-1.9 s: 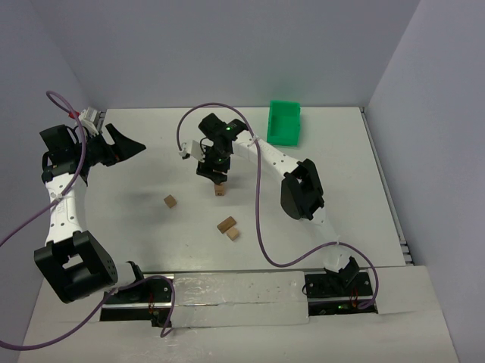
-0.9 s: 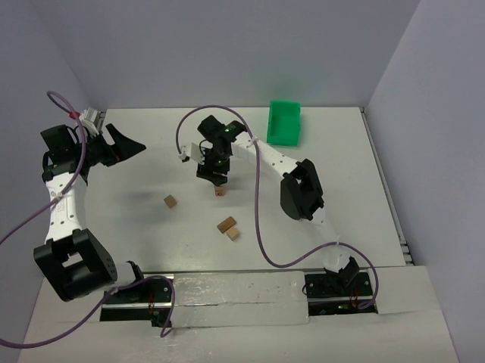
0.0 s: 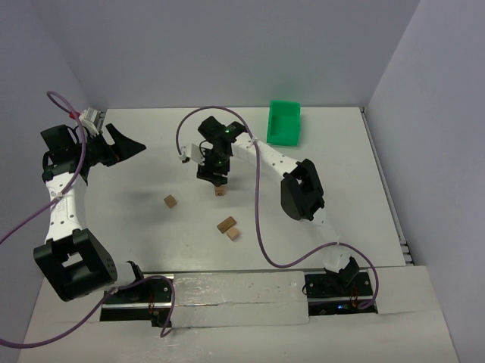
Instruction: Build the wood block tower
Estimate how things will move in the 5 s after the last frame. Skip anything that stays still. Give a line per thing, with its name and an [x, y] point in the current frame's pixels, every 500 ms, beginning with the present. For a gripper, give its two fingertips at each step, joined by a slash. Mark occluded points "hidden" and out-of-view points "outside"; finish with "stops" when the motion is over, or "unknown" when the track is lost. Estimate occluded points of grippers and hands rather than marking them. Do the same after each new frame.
small wooden cube: [171, 201] [171, 201] [171, 201] [171, 201] [171, 201] [171, 201] [171, 201] [171, 203] hidden [223, 234] hidden
left gripper: [146, 147]/[111, 124] [146, 147]/[111, 124] [146, 147]/[111, 124] [146, 152]/[113, 128] [144, 169]/[124, 144] [156, 207]/[152, 181] [161, 203]/[171, 180] [166, 206]/[176, 185] [182, 210]/[193, 190] [215, 232]/[226, 211] [223, 233]/[237, 213]
right gripper: [221, 185]/[222, 168] [223, 190]/[224, 166] [223, 188]/[224, 164] [229, 180]/[231, 158] [247, 169]/[255, 152] [268, 195]/[282, 180] [278, 190]/[293, 177] [279, 189]/[295, 177] stops

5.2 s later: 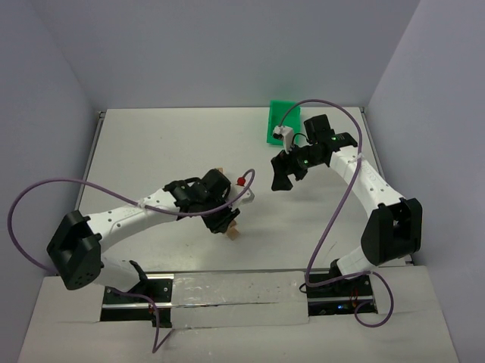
small wooden cube: [233, 234] [233, 235] [234, 236] hidden [246, 215] [247, 214] [248, 213] hidden hidden [248, 212] [248, 212]
left gripper: [224, 232]/[239, 213] [227, 237]/[241, 215] [230, 242]/[244, 219] [234, 240]/[250, 216] [238, 226]/[253, 203] [240, 225]/[255, 202] [240, 225]/[256, 202] [242, 225]/[259, 202] [243, 230]/[261, 205] [245, 235]/[264, 209] [229, 235]/[248, 200]

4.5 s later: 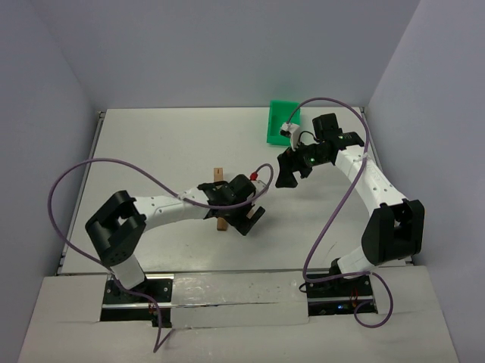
small wooden cube: hidden hidden [242, 219] [242, 219] [242, 219] [242, 219] [242, 219] [243, 218] [241, 213] [232, 193] [224, 176]
small wooden cube: [248, 212] [248, 212] [248, 212] [248, 212] [248, 212] hidden hidden hidden hidden hidden [225, 169]
left gripper: [245, 235]/[264, 209] [228, 235]/[247, 199] [217, 230]/[237, 189] [227, 215]/[251, 181] [233, 221]/[258, 186] [236, 223]/[262, 190] [239, 224]/[264, 191] [241, 222]/[263, 195] [240, 216]/[255, 193] [231, 198]/[241, 176] [221, 182]/[228, 160]
right gripper: [285, 187]/[303, 177] [287, 182]/[306, 173] [288, 178]/[308, 170] stops

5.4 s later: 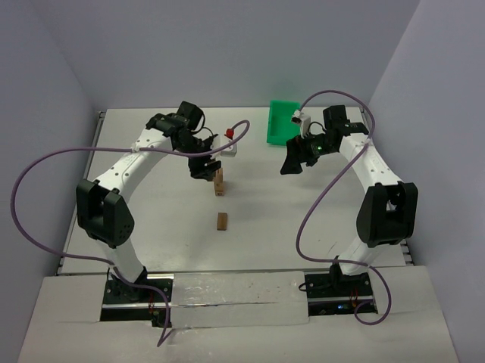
left gripper: [211, 180]/[219, 161] [217, 175]/[225, 157] [221, 177]/[228, 160] [221, 178]/[228, 161] [220, 178]/[227, 162] [219, 179]/[226, 162] [219, 179]/[226, 163] [218, 182]/[226, 162] [214, 181]/[221, 157] [199, 157]/[198, 135] [184, 142]/[172, 121]
right gripper: [288, 174]/[308, 166] [288, 173]/[308, 165] [288, 173]/[308, 166] [288, 173]/[308, 165] [288, 172]/[308, 164] [288, 172]/[308, 165] [288, 172]/[308, 165] [288, 172]/[308, 165] [287, 175]/[306, 166] [282, 185]/[299, 174] [275, 199]/[288, 185]

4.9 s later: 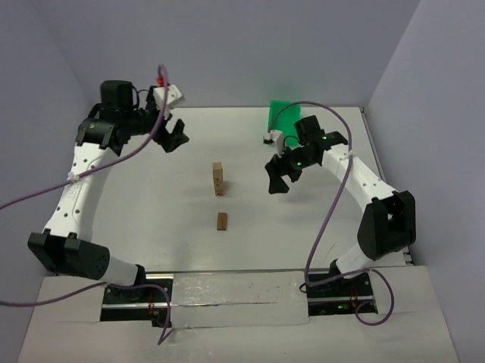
left gripper: [188, 140]/[180, 119] [167, 150]/[141, 126] stops
right gripper: [278, 193]/[293, 180] [264, 225]/[269, 207] [239, 231]/[242, 213] [229, 233]/[231, 215] [226, 234]/[228, 215] [224, 234]/[226, 215] [224, 232]/[225, 214] [225, 226]/[226, 208] [230, 199]/[232, 181] [230, 182]/[232, 165] [228, 173]/[230, 156]

